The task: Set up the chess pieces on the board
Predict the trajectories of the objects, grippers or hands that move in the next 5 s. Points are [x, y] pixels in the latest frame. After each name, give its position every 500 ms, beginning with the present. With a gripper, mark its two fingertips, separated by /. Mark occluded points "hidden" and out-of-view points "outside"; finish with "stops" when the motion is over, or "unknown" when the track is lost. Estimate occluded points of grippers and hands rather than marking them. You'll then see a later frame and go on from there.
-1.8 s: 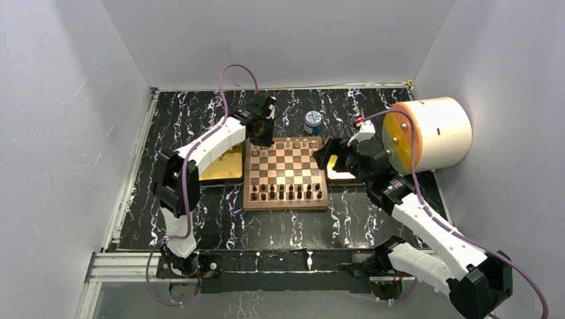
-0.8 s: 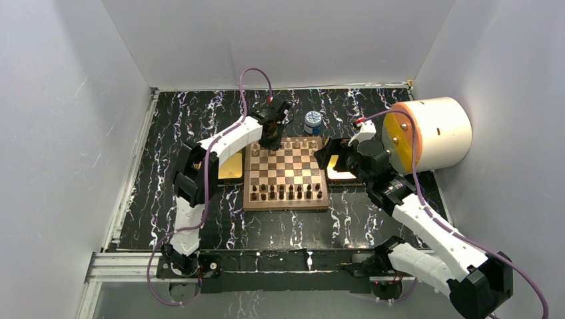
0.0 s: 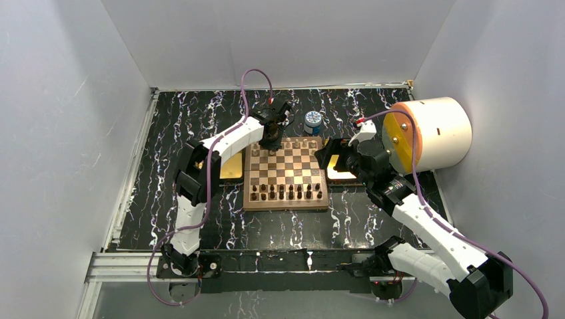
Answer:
light wooden pawn: hidden hidden hidden hidden [221, 157] [221, 157] [221, 157] [221, 157] [222, 159] hidden [240, 157]
robot's left gripper: [271, 150]/[273, 150] [271, 150]/[273, 150] [270, 150]/[274, 150] [270, 144]/[276, 145] [233, 136]/[240, 136] [216, 151]/[222, 150] [219, 155]/[224, 154] [219, 157]/[224, 156] [220, 158]/[223, 158] [218, 157]/[220, 157] [232, 156]/[234, 155]
robot's right gripper: [317, 152]/[339, 152] [317, 152]/[339, 151] [317, 152]/[340, 151] [317, 152]/[340, 151] [317, 153]/[340, 153] [317, 153]/[340, 153] [317, 153]/[340, 153] [316, 153]/[338, 153] [315, 152]/[338, 152] [311, 156]/[333, 156] [298, 160]/[313, 156]

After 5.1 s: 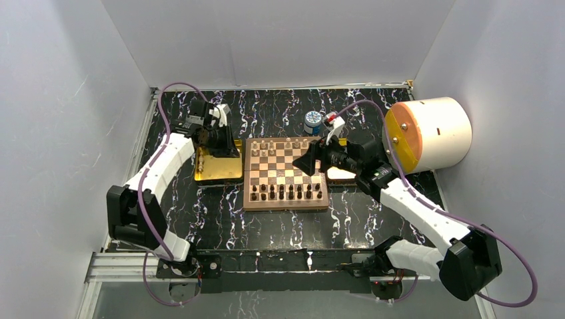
light wooden pawn: [240, 157] [267, 173] [269, 177] [269, 179] [269, 177] [267, 175] [265, 170] [265, 166] [266, 164] hidden hidden
robot's left gripper: [238, 156]/[240, 156] [262, 171]/[264, 170] [265, 177]/[267, 177] [266, 180]/[268, 180] [265, 180]/[267, 180] [265, 170]/[268, 169] [261, 164]/[267, 163] [261, 158]/[268, 158] [262, 159]/[269, 158] [266, 159]/[271, 158] [270, 157]/[273, 157]
robot's right gripper: [293, 161]/[306, 153] [282, 181]/[286, 161] [272, 184]/[270, 166] [265, 183]/[263, 171] [264, 179]/[263, 175] [264, 182]/[264, 177] [264, 172]/[266, 168] [265, 168]/[267, 164] [265, 165]/[267, 162] [267, 161]/[270, 158] [268, 161]/[271, 157]

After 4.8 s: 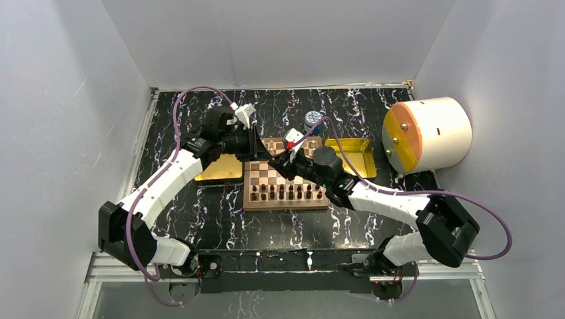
robot's left gripper: [270, 158]/[272, 157] [267, 154]/[270, 154] [263, 145]/[266, 145] [279, 149]/[282, 149] stops
robot's right gripper: [268, 161]/[270, 158] [270, 169]/[284, 153] [291, 173]/[311, 160] [305, 174]/[327, 165] stops

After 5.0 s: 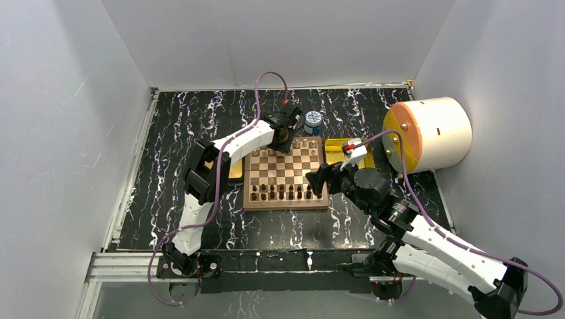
robot's left gripper: [277, 150]/[283, 151] [271, 137]/[279, 138] [219, 144]/[222, 144] [218, 146]/[223, 146] [220, 148]/[223, 147] [221, 149]/[223, 149] [222, 141]/[225, 141] [263, 136]/[265, 137] [287, 144]/[289, 145] stops
robot's right gripper: [307, 173]/[330, 165] [305, 174]/[328, 167] [305, 176]/[327, 168] [306, 175]/[328, 167] [306, 174]/[329, 167] [307, 174]/[329, 167] [306, 180]/[328, 172] [309, 180]/[332, 174] [314, 177]/[337, 172] stops

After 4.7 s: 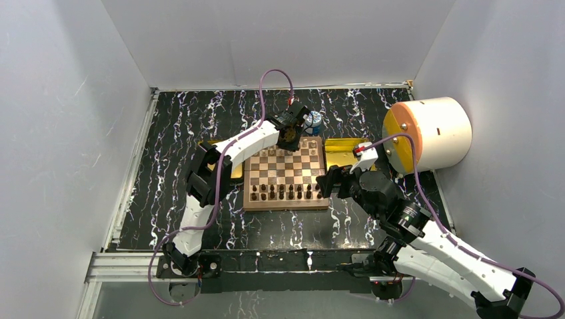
robot's left gripper: [289, 149]/[291, 149] [288, 149]/[290, 150] [288, 149]/[291, 150] [286, 149]/[290, 150] [286, 147]/[291, 149] [283, 138]/[290, 139] [244, 136]/[250, 136] [225, 143]/[230, 143] [228, 148]/[234, 147] stops

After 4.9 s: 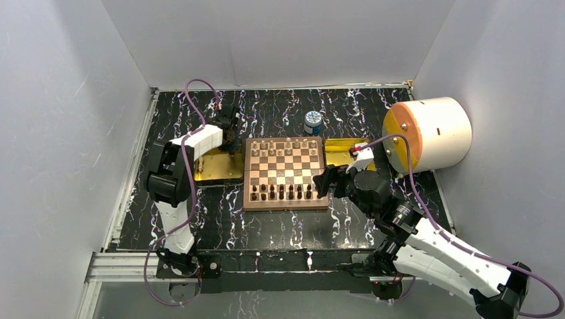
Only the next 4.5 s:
light wooden pawn: [231, 152] hidden hidden [250, 163] [267, 175] [270, 178] [272, 180] [272, 179] [272, 174] [270, 167]
robot's left gripper: [229, 150]/[232, 150] [228, 150]/[231, 150] [232, 150]/[235, 150] [250, 161]/[252, 161] [264, 177]/[266, 177] [269, 181]/[271, 181] [270, 182]/[272, 182] [271, 180]/[273, 180] [269, 168]/[275, 168] [265, 155]/[272, 155]
robot's right gripper: [315, 176]/[338, 172] [310, 180]/[333, 174] [296, 182]/[314, 167] [282, 183]/[288, 167] [269, 177]/[270, 161] [270, 182]/[268, 166] [272, 181]/[269, 170] [271, 178]/[270, 174] [272, 180]/[272, 176] [270, 169]/[271, 166]

